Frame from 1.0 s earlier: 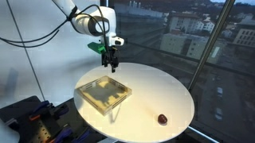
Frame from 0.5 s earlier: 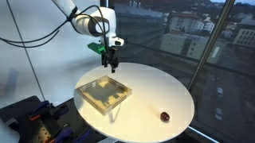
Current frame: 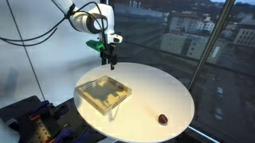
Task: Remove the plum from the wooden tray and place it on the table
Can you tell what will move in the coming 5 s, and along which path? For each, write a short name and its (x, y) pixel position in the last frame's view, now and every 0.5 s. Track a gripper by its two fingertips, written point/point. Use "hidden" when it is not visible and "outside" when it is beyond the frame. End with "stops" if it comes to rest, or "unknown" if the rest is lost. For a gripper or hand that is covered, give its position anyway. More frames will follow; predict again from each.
gripper: (112, 70)/(105, 65) (109, 66)/(102, 61) (106, 63)/(99, 58) (104, 60)/(96, 56) (100, 57)/(93, 53) (96, 53)/(89, 48) (91, 50)/(83, 46) (85, 51)/(77, 46) (81, 52)/(73, 47) stops

